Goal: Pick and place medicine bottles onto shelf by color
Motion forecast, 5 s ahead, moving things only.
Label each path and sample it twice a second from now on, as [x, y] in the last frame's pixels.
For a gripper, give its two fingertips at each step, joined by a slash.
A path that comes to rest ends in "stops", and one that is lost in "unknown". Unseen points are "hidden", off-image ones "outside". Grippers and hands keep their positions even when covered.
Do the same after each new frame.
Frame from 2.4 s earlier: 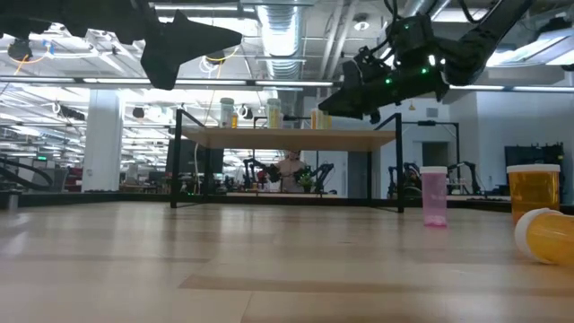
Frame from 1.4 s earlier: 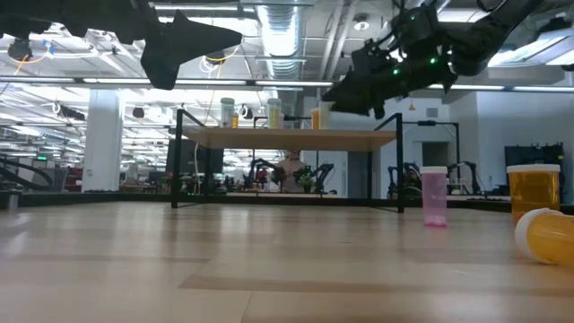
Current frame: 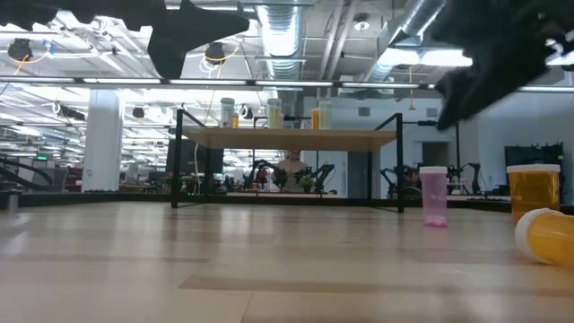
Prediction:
large amber pill bottle: [534, 196] [533, 196] [532, 196] [527, 196] [511, 194] [504, 192] [499, 205] [490, 215] stops
robot's left gripper: [250, 22]/outside [249, 31]/outside [256, 43]/[260, 7] [257, 42]/[259, 5] [256, 45]/[259, 9] [256, 45]/[259, 8] [257, 42]/[258, 3] [301, 34]/outside [370, 117]/[384, 90] [365, 129]/[379, 104] [363, 132]/[377, 108]
robot's right gripper: [462, 128]/[443, 139] [511, 140]/[492, 147] [561, 137]/[532, 146] [546, 169]/[523, 171] [528, 170]/[509, 172] [507, 144]/[494, 150] [466, 89]/[458, 98] [475, 57]/[459, 75] [506, 152]/[471, 165] [502, 135]/[454, 165] [435, 128]/[418, 139]

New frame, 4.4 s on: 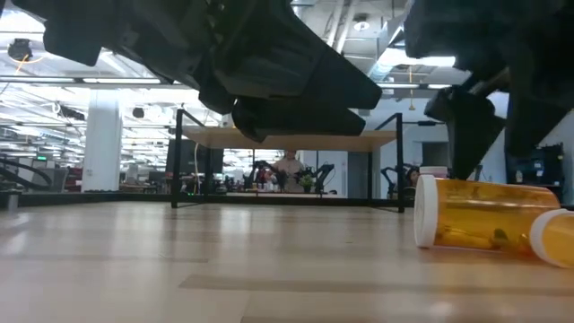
pink pill bottle: [434, 196] [434, 196] [434, 196] [434, 196] [433, 196] [432, 196] [420, 168] [380, 90] [361, 88] hidden hidden
robot's left gripper: [365, 127]/[380, 103] [364, 130]/[378, 106] [363, 133]/[376, 110] [361, 134]/[375, 113] [359, 138]/[373, 118] [358, 138]/[373, 118] [358, 138]/[373, 118] [355, 144]/[369, 126] [363, 143]/[379, 124] stops
robot's right gripper: [507, 147]/[459, 173] [445, 134]/[425, 146] [431, 158]/[420, 162] [440, 156]/[427, 165] [432, 171]/[422, 177] [429, 172]/[423, 176] [417, 146]/[412, 150] [372, 63]/[374, 69] [356, 74]/[360, 78] [354, 112]/[359, 115] [350, 121]/[356, 125]

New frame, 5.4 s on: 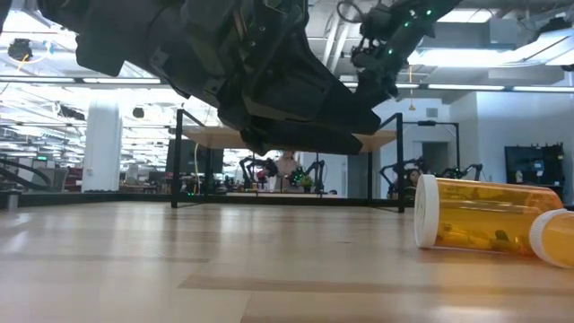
large amber pill bottle: [488, 214] [487, 214] [488, 214] [500, 214] [501, 214] [503, 214] [505, 214] [422, 196] [288, 107] [287, 119] [269, 179]
robot's left gripper: [362, 148]/[378, 129] [360, 152]/[376, 134] [380, 145]/[397, 123] [425, 216]/[468, 212] [431, 218]/[461, 214] [446, 196]/[468, 190] [506, 247]/[537, 253] [416, 202]/[429, 202] [315, 68]/[315, 51] [316, 118]/[321, 113] [298, 166]/[306, 159]
robot's right gripper: [352, 106]/[360, 112] [393, 39]/[395, 56] [459, 18]/[444, 46] [467, 23]/[448, 51] [464, 46]/[445, 69] [461, 38]/[442, 63] [460, 31]/[440, 58] [444, 20]/[424, 51] [385, 24]/[372, 58] [356, 83]/[348, 110] [357, 74]/[350, 101]

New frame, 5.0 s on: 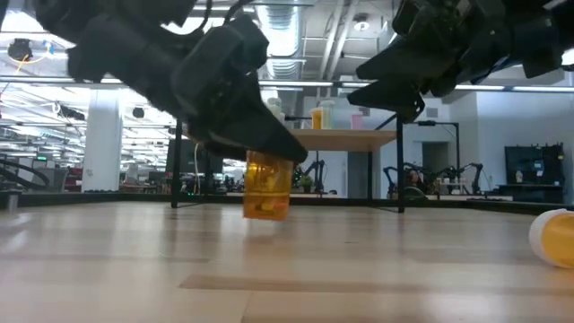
large amber pill bottle: [269, 179] [264, 190] [265, 191] [265, 191] [265, 191] [265, 191] [265, 191] [265, 191] [265, 191] [265, 191] [267, 180]
robot's left gripper: [298, 166]/[306, 159] [292, 168]/[303, 159] [253, 120]/[258, 109] [225, 180]/[228, 169] [255, 203]/[266, 200] [256, 199]/[266, 196] [165, 117]/[152, 94] [130, 77]/[102, 43] [131, 68]/[102, 34] stops
robot's right gripper: [357, 74]/[350, 101] [355, 67]/[347, 95] [358, 78]/[351, 105] [358, 78]/[352, 107] [354, 79]/[352, 113] [345, 94]/[345, 135] [337, 115]/[330, 157] [335, 6]/[303, 76] [304, 52]/[300, 97] [256, 125]/[264, 152] [253, 145]/[260, 165]

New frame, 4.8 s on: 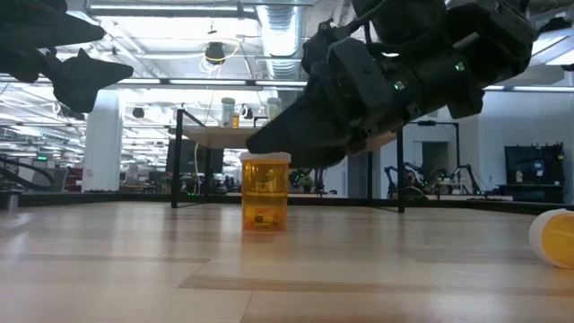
large amber pill bottle: [265, 191] [270, 163] [275, 135] [313, 68] [351, 69] [365, 95] [363, 115] stops
robot's left gripper: [130, 69]/[102, 35] [130, 69]/[102, 34] [130, 69]/[102, 34] [130, 70]/[101, 34] [130, 70]/[101, 34] [130, 70]/[101, 34] [130, 70]/[101, 34] [130, 70]/[102, 35] [130, 71]/[101, 36] [129, 80]/[101, 45] [136, 59]/[109, 20]
robot's right gripper: [252, 143]/[260, 165] [257, 155]/[263, 170] [260, 133]/[263, 148] [315, 25]/[315, 44] [349, 52]/[355, 62] [360, 80]/[368, 88] [353, 106]/[362, 113] [353, 109]/[363, 115] [353, 111]/[364, 119] [351, 78]/[365, 91] outside/[408, 36]

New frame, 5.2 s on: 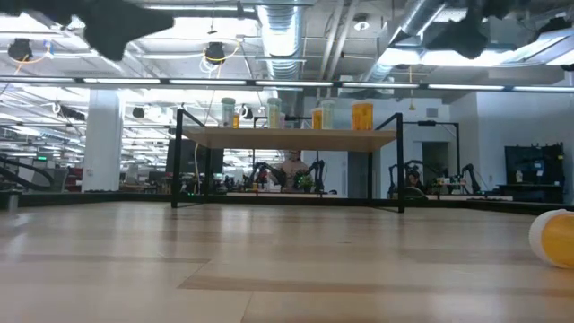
robot's left gripper: [168, 24]/outside outside [218, 2]/outside [216, 9]/outside [215, 11]/outside [214, 17]/outside [214, 18]/outside [214, 18]/outside [214, 16]/outside [216, 20]/outside [215, 24]/outside
robot's right gripper: [439, 3]/[429, 49] [486, 51]/[484, 94] [509, 115]/[520, 165] outside [523, 181]/[546, 244] [544, 201]/[561, 251] [555, 217]/[565, 248] [511, 191]/[513, 209] outside outside outside/[544, 209]

